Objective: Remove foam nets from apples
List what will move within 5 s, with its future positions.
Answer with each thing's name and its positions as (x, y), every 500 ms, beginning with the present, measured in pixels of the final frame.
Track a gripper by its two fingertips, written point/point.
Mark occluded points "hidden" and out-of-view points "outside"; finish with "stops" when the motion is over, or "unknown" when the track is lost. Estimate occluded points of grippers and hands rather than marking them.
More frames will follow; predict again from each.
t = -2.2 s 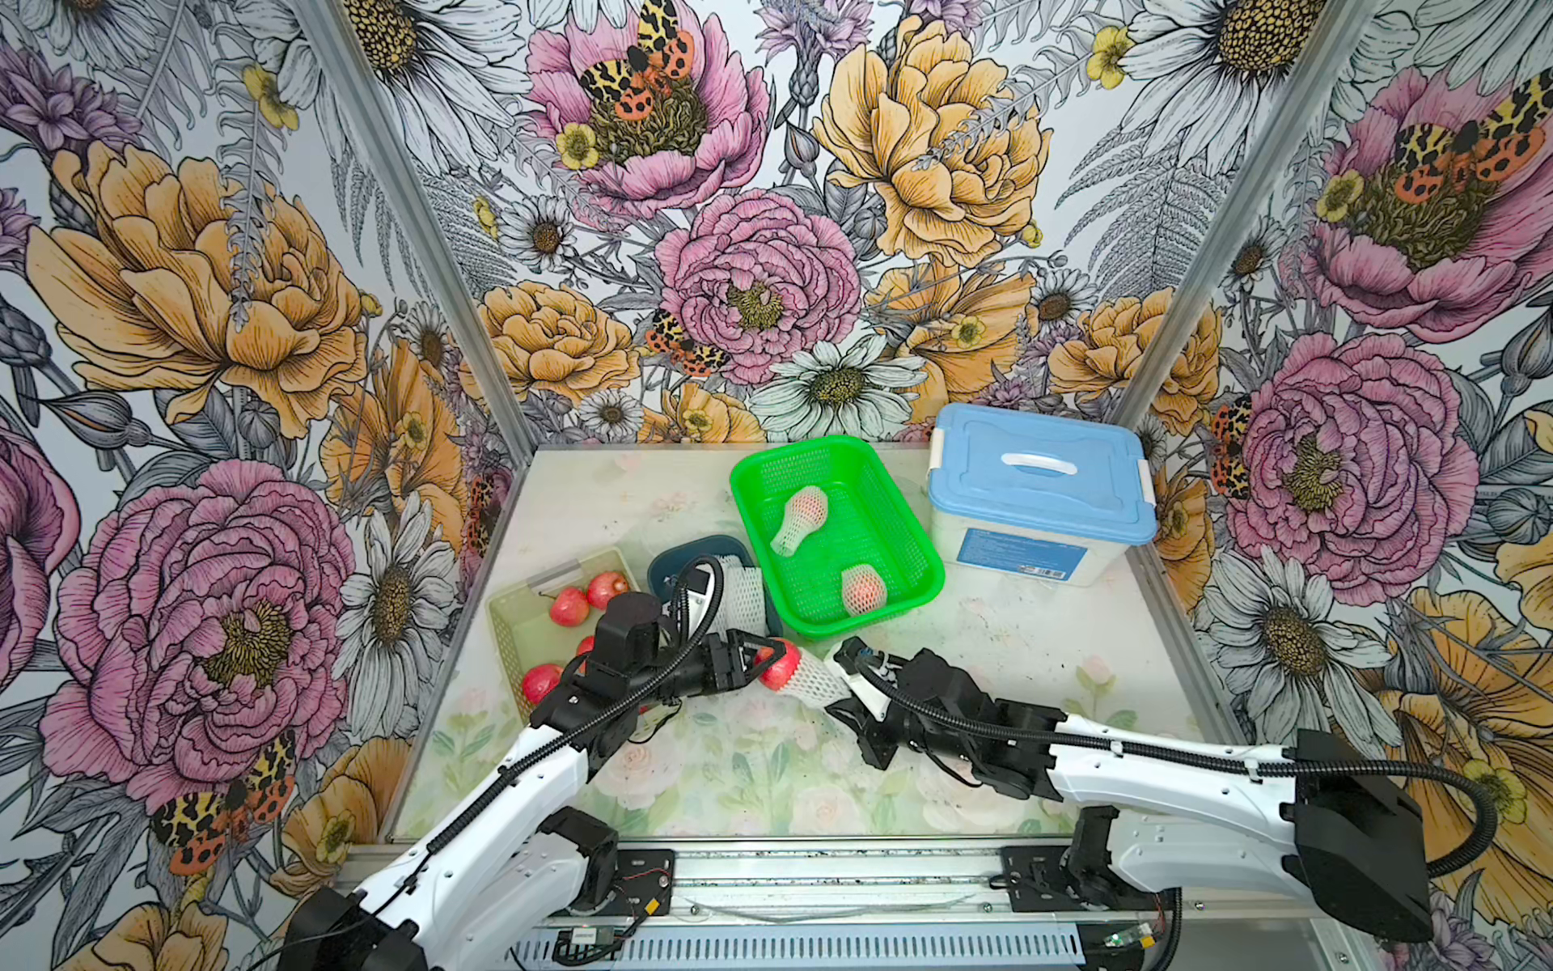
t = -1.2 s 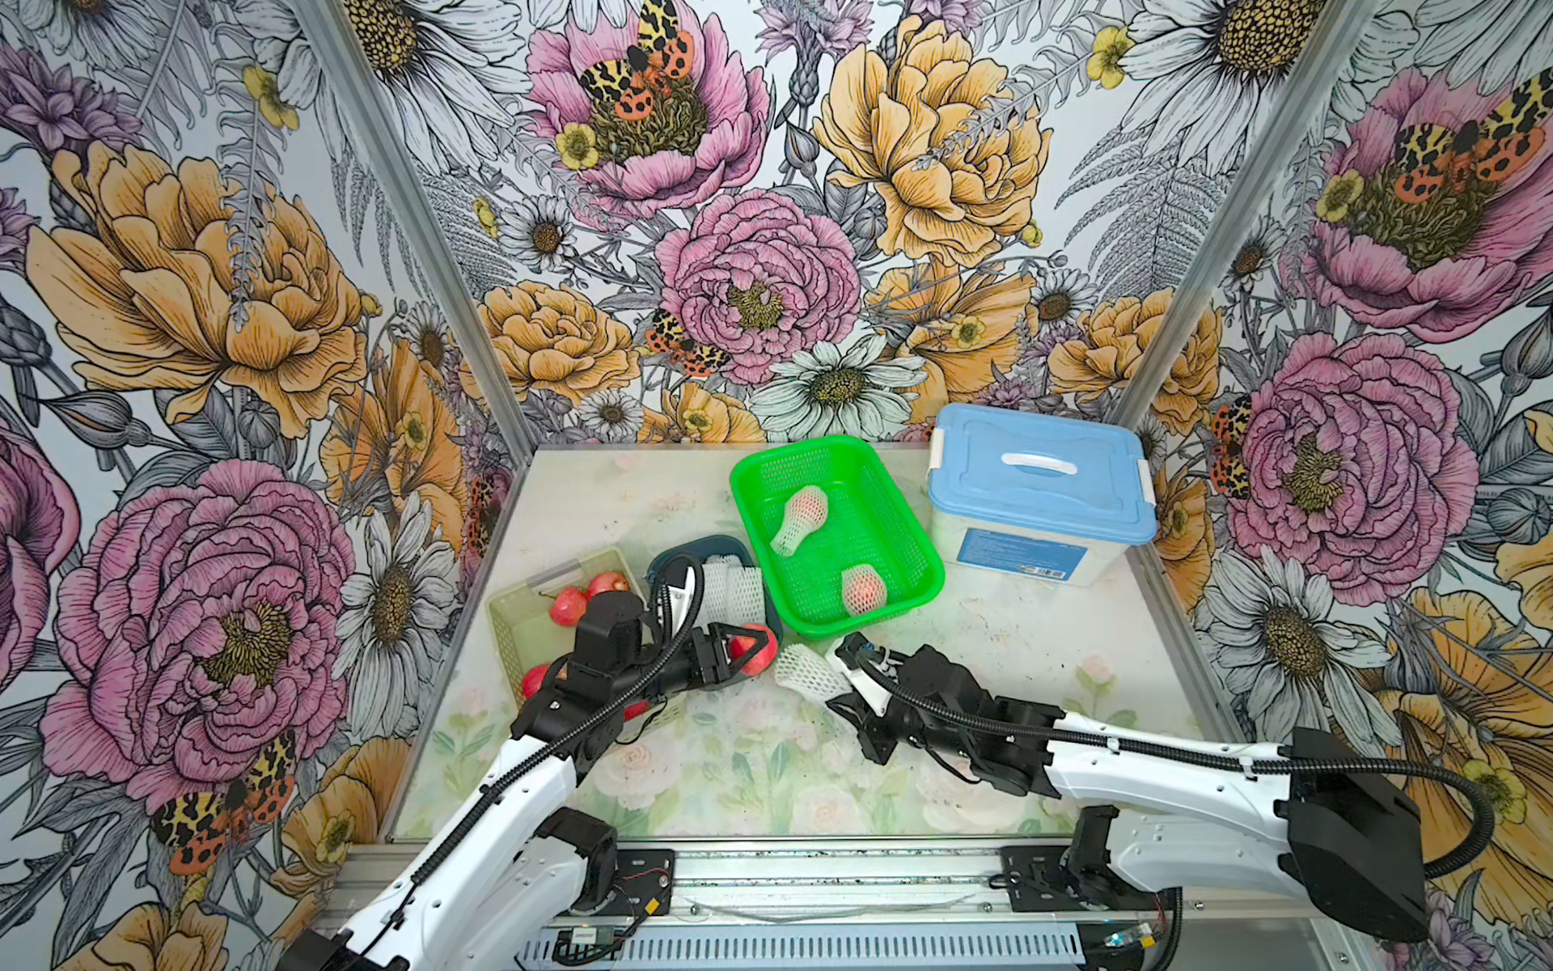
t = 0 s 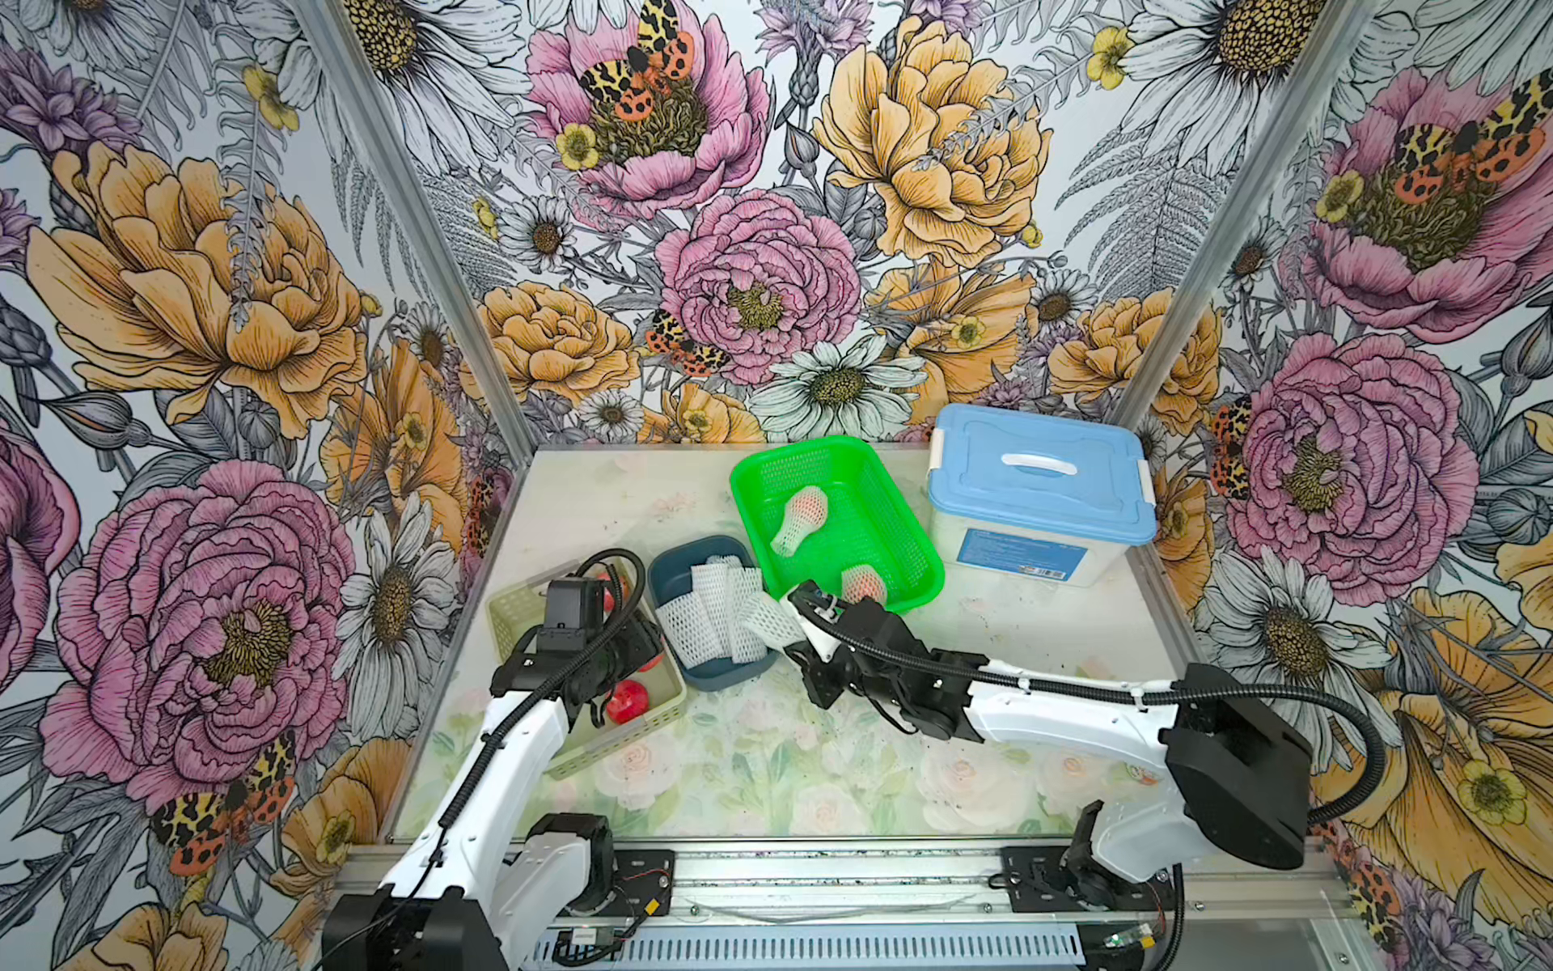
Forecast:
white foam net: (772, 621) (719, 592) (714, 592) (717, 596) stops
white foam net: (801, 517) (801, 517) (801, 517) (801, 517) (801, 517) (801, 517) (801, 517) (801, 517) (803, 524) (813, 564) (824, 606)
robot's left gripper: (623, 656)/(656, 631) (604, 647)/(647, 610) (644, 619)/(686, 588) (684, 601)/(705, 587) (662, 596)/(703, 566) (641, 601)/(682, 568) (668, 606)/(711, 583) stops
robot's right gripper: (788, 647)/(789, 645) (732, 624)/(734, 623) (710, 635)/(742, 610) (708, 635)/(740, 609) (734, 612)/(768, 588) (795, 521)/(842, 520) (787, 499)/(833, 509) (782, 512)/(830, 519) (794, 522)/(831, 522) (804, 506)/(831, 503) (831, 513)/(854, 506)

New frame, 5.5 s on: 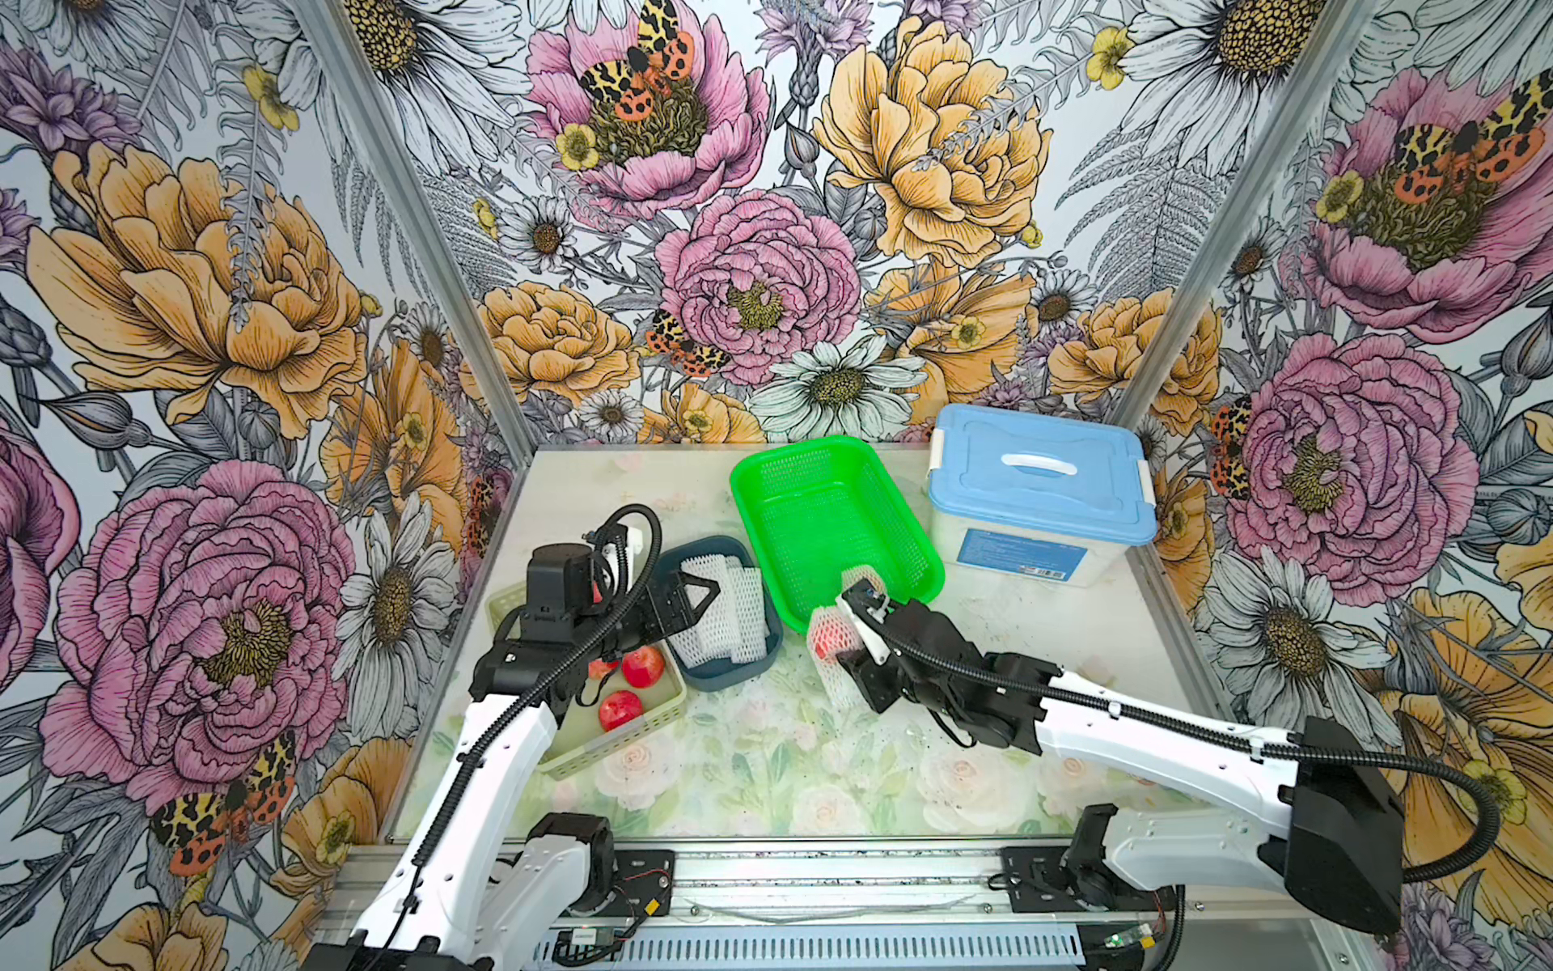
red apple: (832, 636) (857, 719) (849, 743) hidden hidden hidden hidden hidden (857, 743) (852, 702) (846, 701)
white foam net: (835, 651) (861, 731) (854, 750) hidden hidden hidden hidden hidden (861, 748) (861, 706) (854, 707)
robot's left gripper: (674, 608)/(717, 588) (670, 606)/(714, 587) (671, 609)/(713, 589) (665, 606)/(705, 584) (663, 601)/(702, 579) (663, 600)/(702, 579) (664, 600)/(703, 579) (665, 599)/(703, 578) (689, 608)/(727, 589) (749, 640)/(773, 633) (798, 681)/(813, 679)
robot's right gripper: (840, 655)/(863, 637) (866, 742)/(888, 722) (851, 775)/(893, 736) (840, 780)/(892, 740) (823, 770)/(879, 745) (832, 766)/(880, 743) (834, 780)/(884, 751) (858, 790)/(886, 770) (862, 775)/(873, 764) (859, 735)/(861, 733) (851, 735)/(853, 732)

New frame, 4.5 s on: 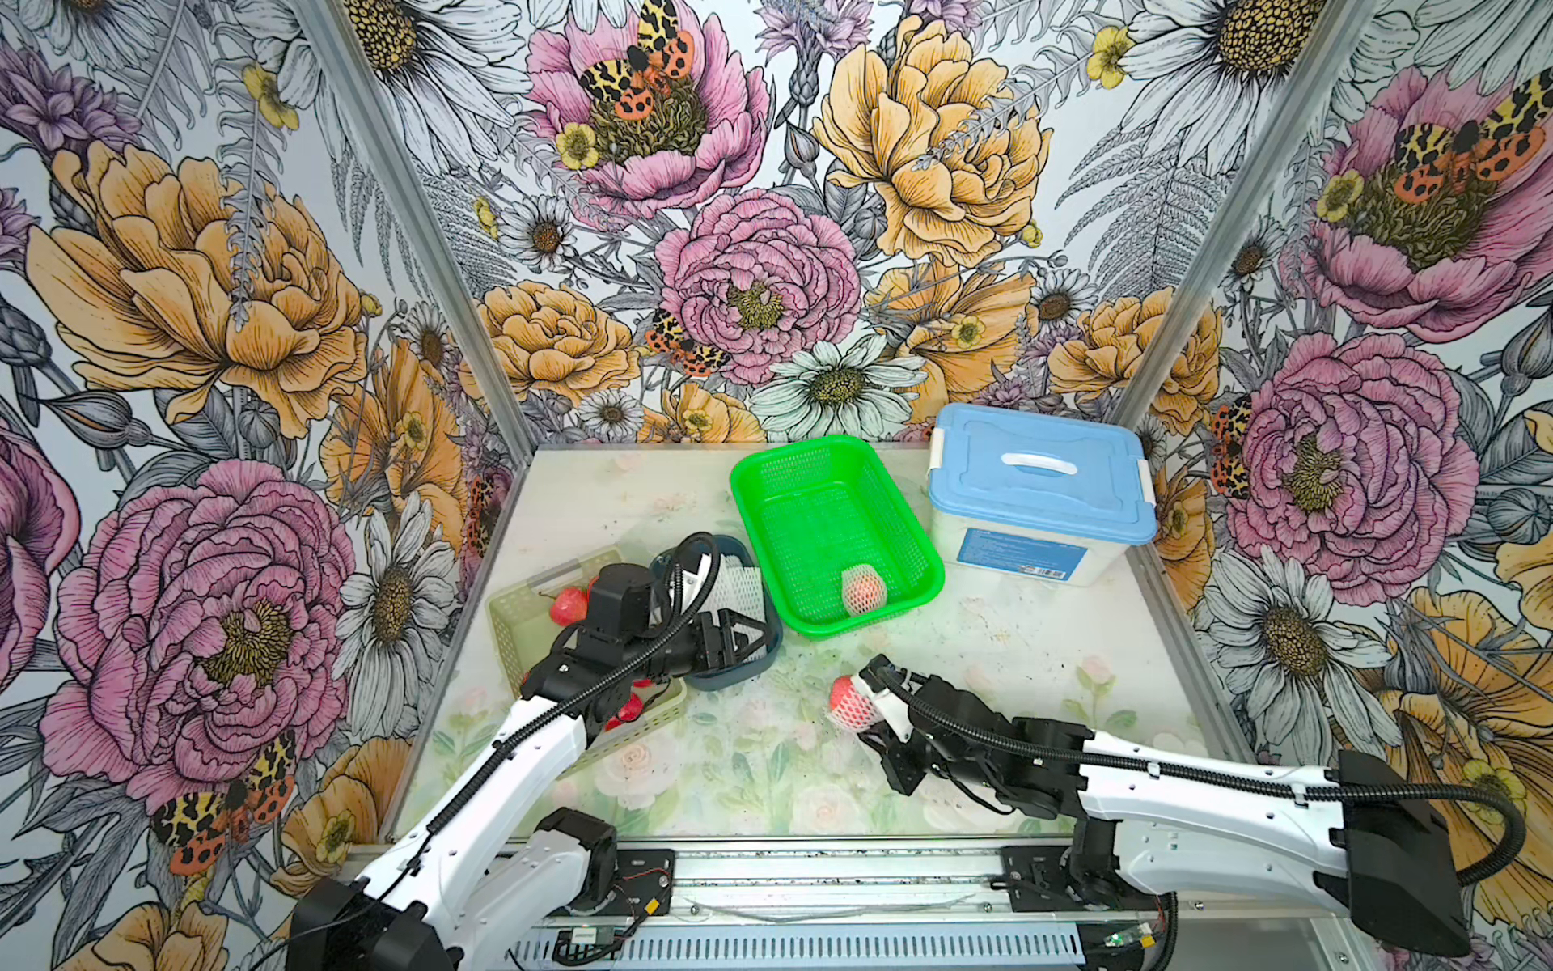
robot's left gripper: (749, 640)/(773, 633) (798, 681)/(813, 679) (807, 693)/(823, 692) (826, 704)/(846, 704) (840, 716)/(866, 717) (856, 717)/(872, 717) (847, 718)/(861, 718) (823, 711)/(837, 709) (827, 722)/(842, 721) (811, 706)/(825, 703) (786, 688)/(815, 680)
robot's right gripper: (859, 735)/(861, 733) (851, 735)/(853, 732) (845, 740)/(846, 737) (848, 748)/(849, 746) (864, 764)/(865, 761) (870, 763)/(871, 761) (864, 762)/(879, 741) (856, 753)/(874, 729) (847, 732)/(875, 700) (845, 739)/(885, 693) (849, 753)/(890, 706)

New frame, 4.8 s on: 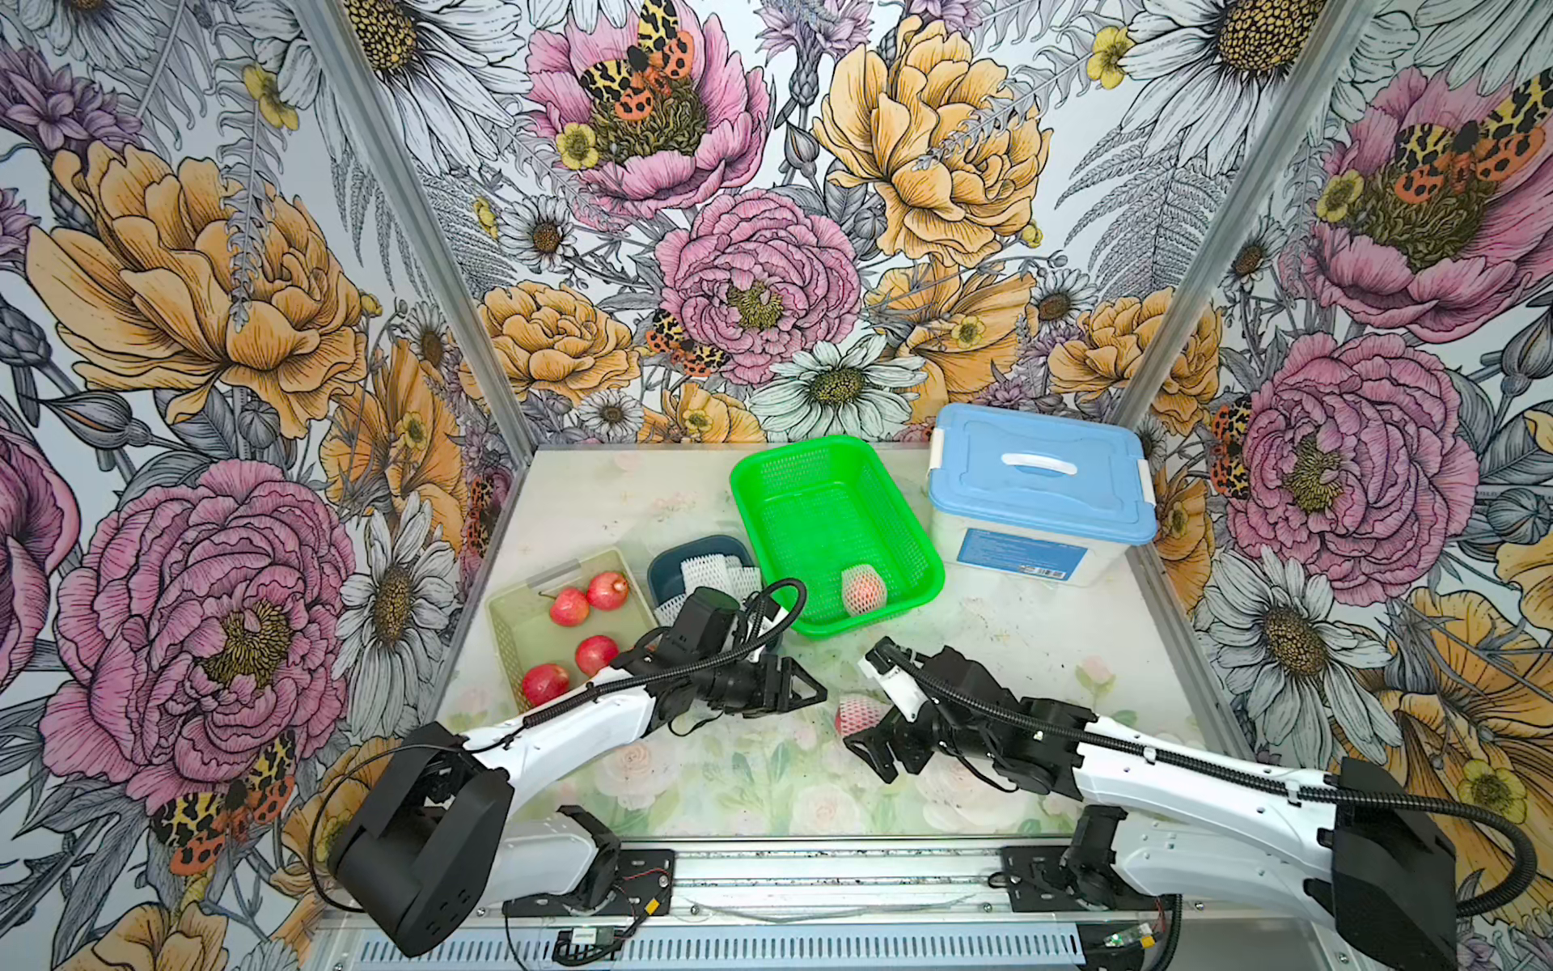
red apple: (857, 716) (860, 712) (855, 707) (844, 702) (837, 694) (832, 689) (828, 687) (825, 687) (820, 680) (813, 668) (774, 636)
white foam net: (861, 716) (864, 714) (860, 710) (852, 706) (844, 699) (840, 694) (836, 692) stops
robot's left gripper: (800, 700)/(825, 695) (779, 681)/(809, 672) (778, 680)/(807, 671) (778, 680)/(807, 671) (781, 684)/(810, 673) (804, 688)/(829, 680) (809, 688)/(830, 681) (808, 690)/(833, 681) (800, 678)/(826, 671) (798, 668)/(818, 663) (755, 638)/(774, 631)
robot's right gripper: (847, 742)/(887, 695) (847, 746)/(887, 703) (850, 740)/(876, 710) (854, 732)/(866, 718) (851, 723)/(857, 716) (841, 717)/(847, 709) stops

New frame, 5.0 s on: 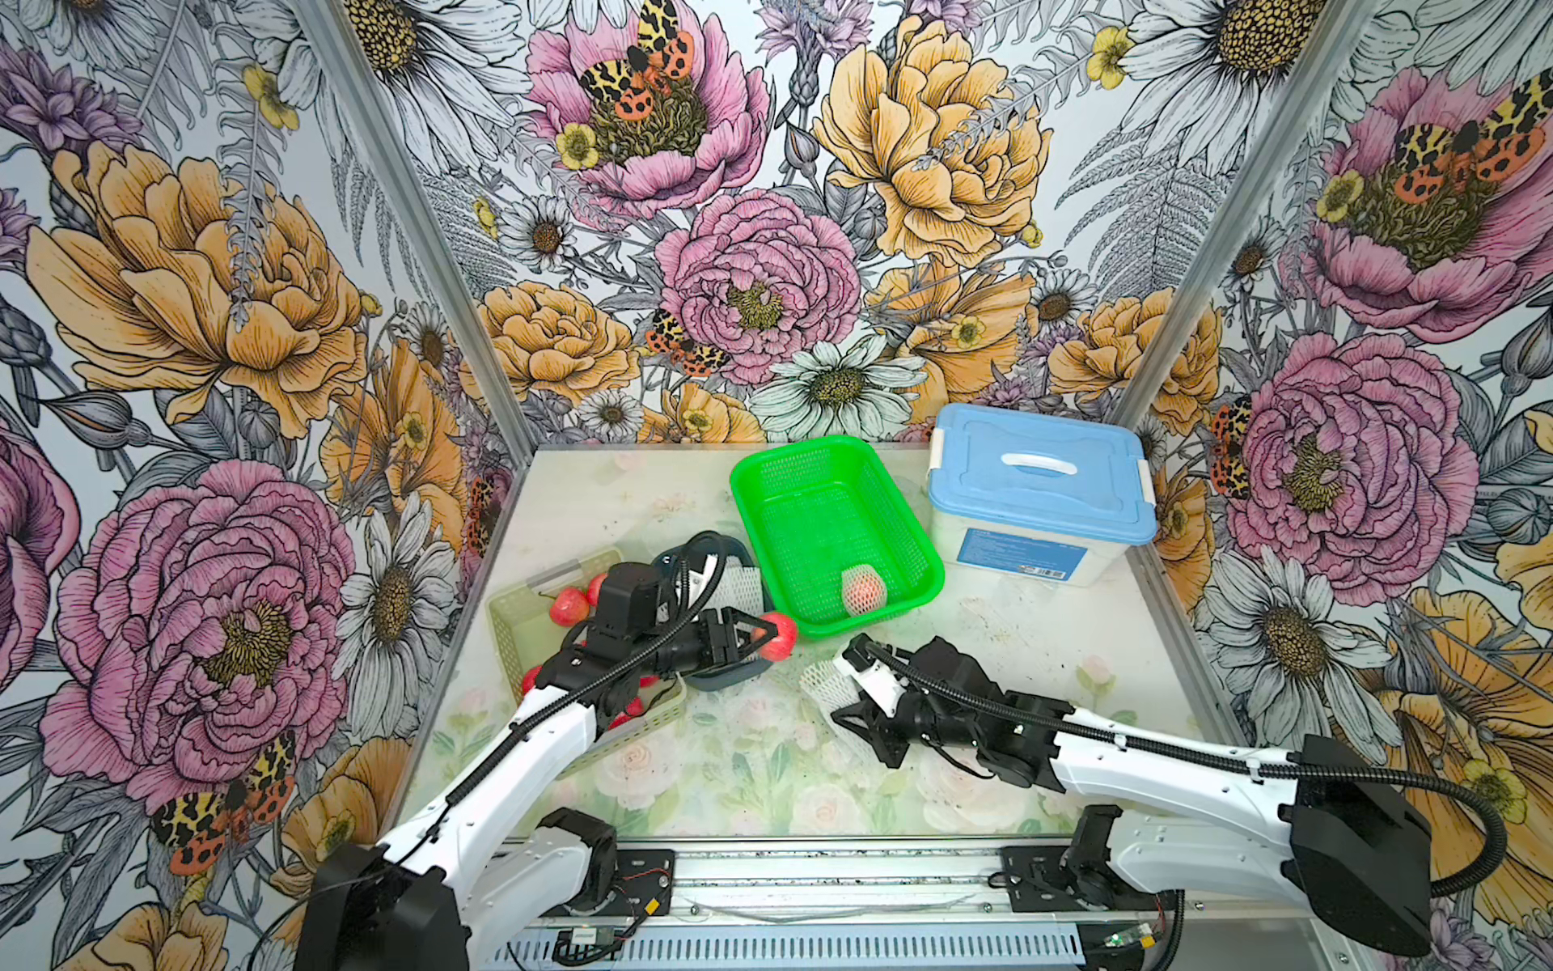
red apple: (774, 636) (663, 630) (637, 638) stops
white foam net: (827, 687) (789, 628) (733, 586) (714, 576) (706, 573) (717, 578) stops
red apple: (861, 590) (861, 590) (861, 590) hidden hidden hidden (871, 587) (871, 587) (870, 579) (867, 559) (860, 617)
white foam net: (861, 587) (861, 587) (861, 587) hidden hidden hidden (871, 585) (871, 585) (870, 577) (867, 556) (860, 614)
robot's left gripper: (755, 638)/(774, 631) (633, 634)/(655, 612) (599, 658)/(633, 618) (607, 612)/(647, 574) (622, 599)/(663, 563) (626, 598)/(667, 562) (628, 596)/(668, 561) (628, 594)/(668, 561) (632, 597)/(672, 562) (654, 594)/(693, 562) (662, 590)/(702, 561)
robot's right gripper: (833, 716)/(837, 710) (797, 664)/(802, 658) (728, 610)/(734, 605) (695, 583)/(702, 579) (703, 582)/(727, 572) (700, 557)/(735, 540) (794, 527)/(844, 519) (845, 568)/(899, 558) (852, 580)/(891, 569) (854, 547)/(877, 539) (832, 578)/(854, 561)

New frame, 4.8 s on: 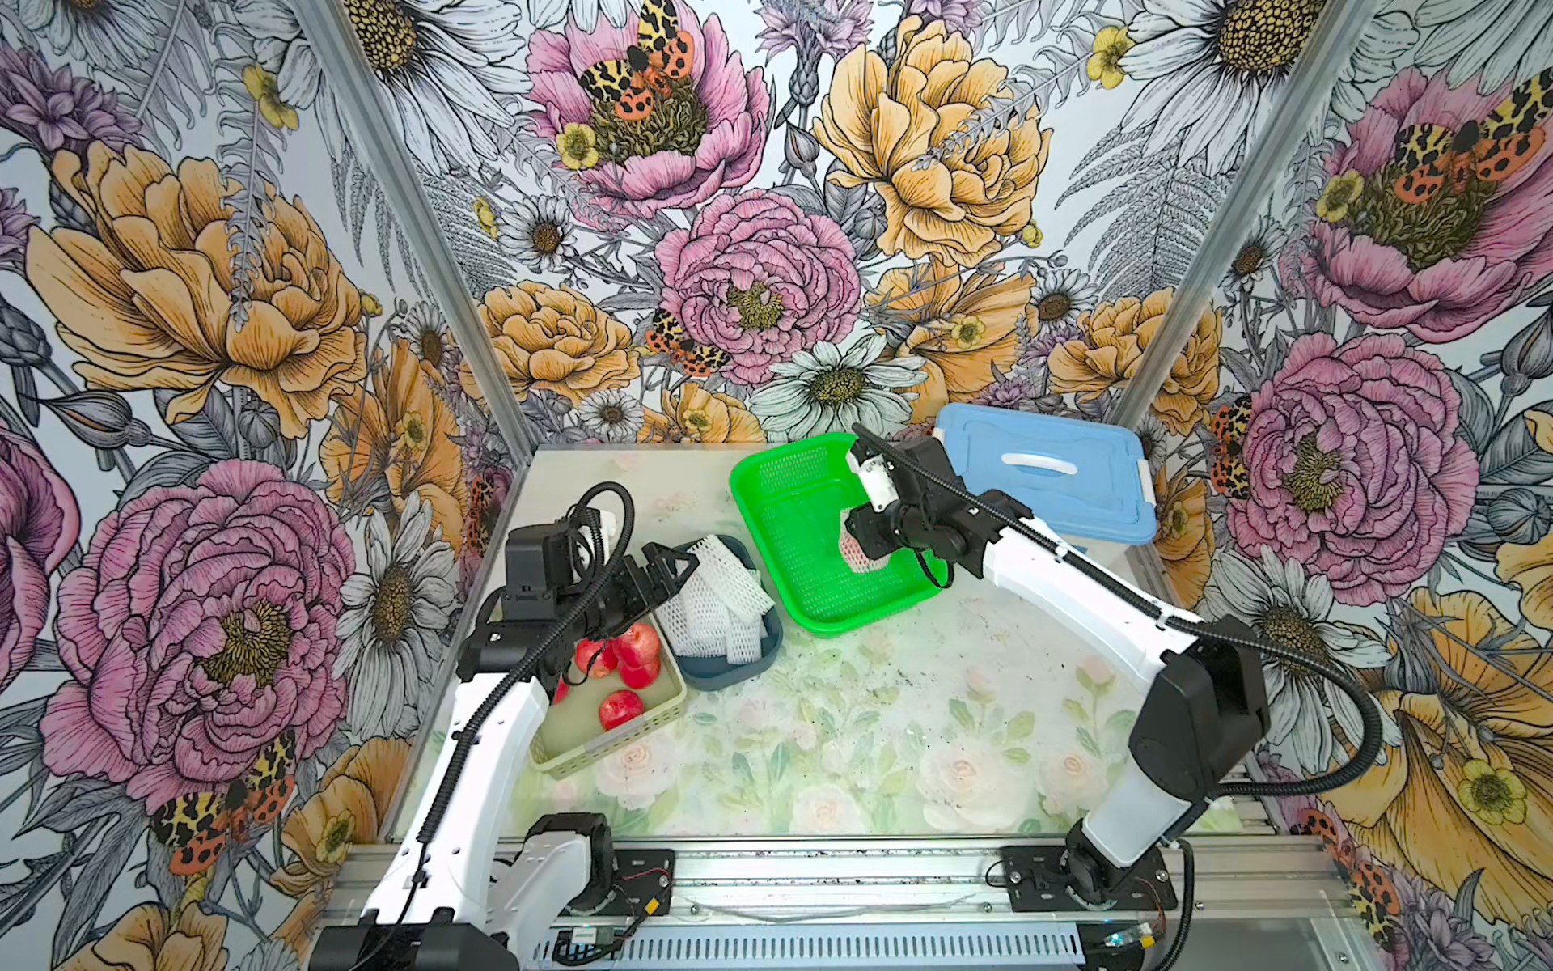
red apple: (864, 549) (854, 719) hidden (869, 757) (872, 753) (884, 744) (909, 733) (913, 728) (909, 725) (901, 722) (895, 719)
white foam net: (864, 546) (854, 716) hidden (869, 755) (872, 751) (885, 739) (918, 726) stops
robot's left gripper: (657, 591)/(697, 561) (671, 592)/(712, 565) (678, 602)/(719, 577) (682, 607)/(724, 583) (683, 608)/(724, 584) (712, 620)/(756, 603) (794, 677)/(829, 684) (847, 706)/(877, 718) (882, 709)/(907, 721) (893, 719)/(912, 729) (888, 721)/(910, 730)
robot's right gripper: (847, 526)/(870, 515) (836, 706)/(853, 682) (835, 746)/(855, 722) (828, 751)/(867, 710) (844, 728)/(863, 713) (874, 704)/(876, 703) (933, 709)/(935, 710) (940, 712)/(942, 712) (933, 706)/(935, 707) (923, 699)/(925, 701) (921, 696)/(922, 697)

